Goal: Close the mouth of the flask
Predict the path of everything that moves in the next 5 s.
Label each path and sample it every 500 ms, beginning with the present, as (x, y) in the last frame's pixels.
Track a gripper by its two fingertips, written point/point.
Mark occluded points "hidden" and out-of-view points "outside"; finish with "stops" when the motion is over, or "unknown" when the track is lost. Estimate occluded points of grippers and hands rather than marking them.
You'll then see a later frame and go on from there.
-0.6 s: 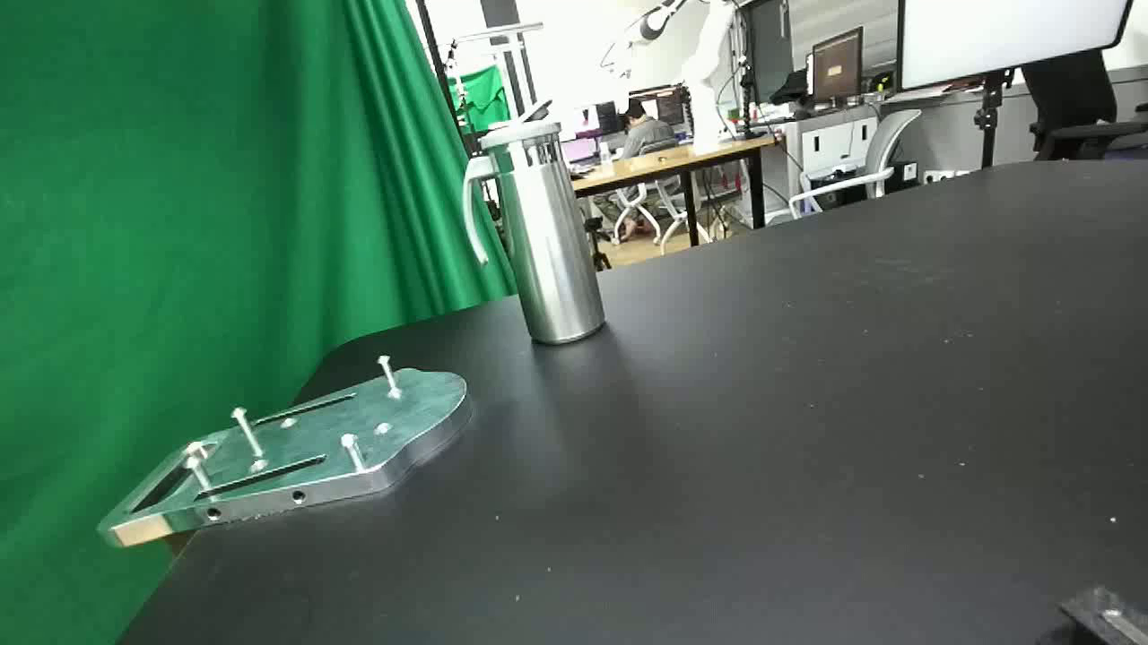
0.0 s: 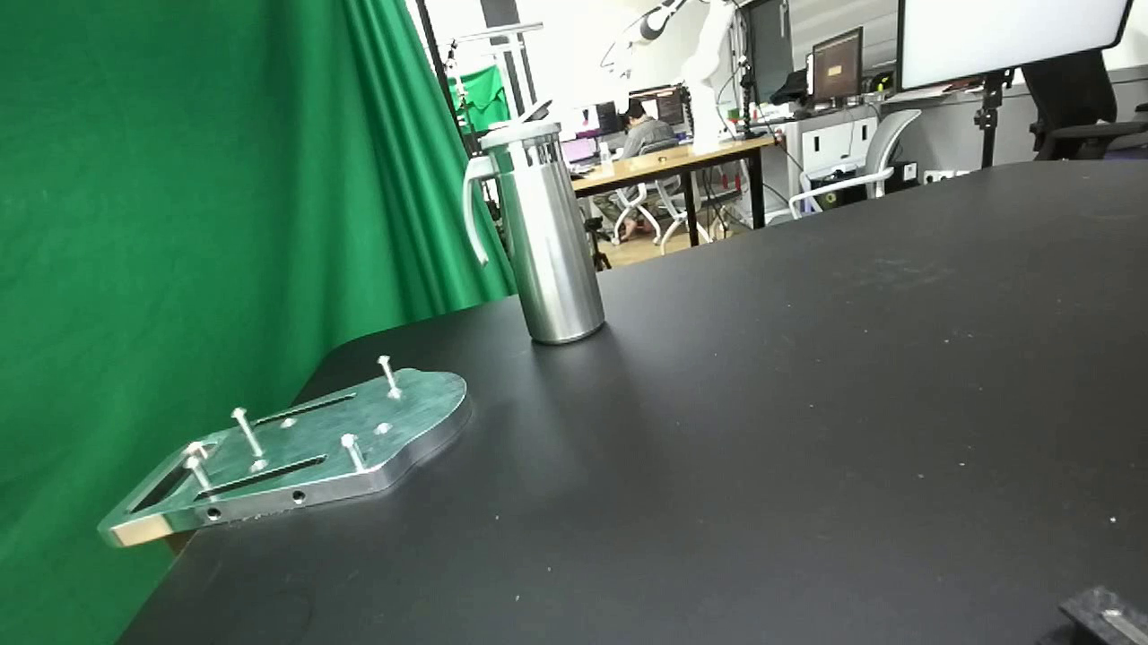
gripper: outside outside outside (755, 15)/(743, 18) (711, 28)/(710, 28) (705, 25)/(705, 26) (638, 8)/(638, 8) (579, 22)/(578, 22) (579, 25)/(578, 25) (540, 61)/(539, 61) (550, 87)/(550, 88)

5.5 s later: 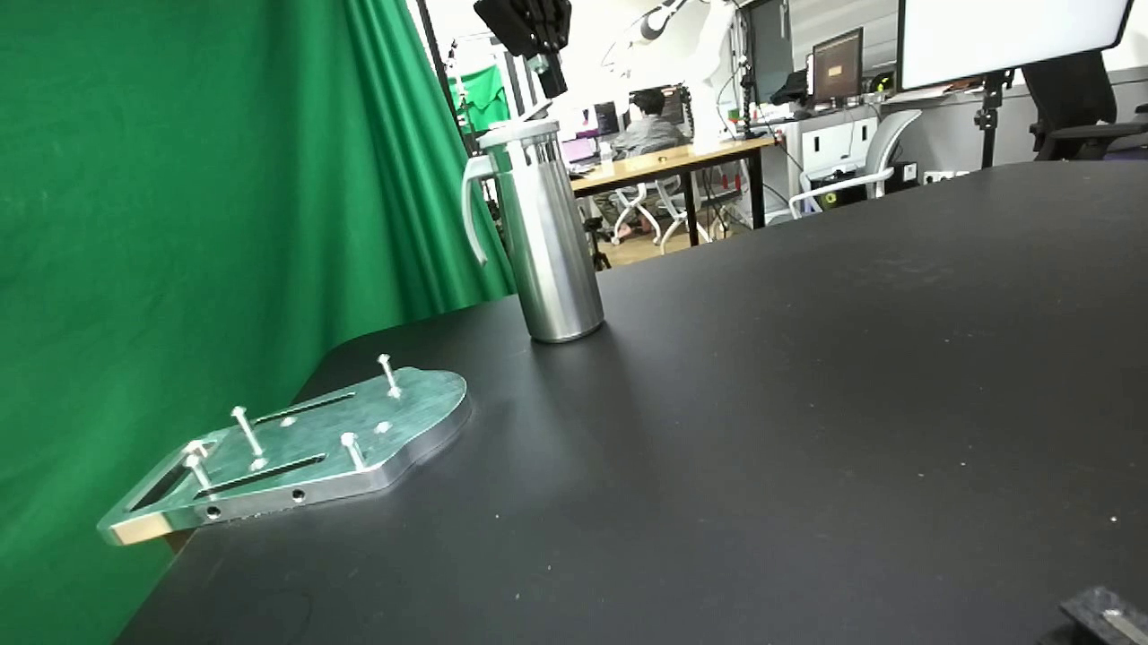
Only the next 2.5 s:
gripper: (557, 99)/(557, 99) (552, 104)/(551, 104) (556, 116)/(556, 116) (557, 115)/(557, 115) (512, 45)/(508, 45) outside

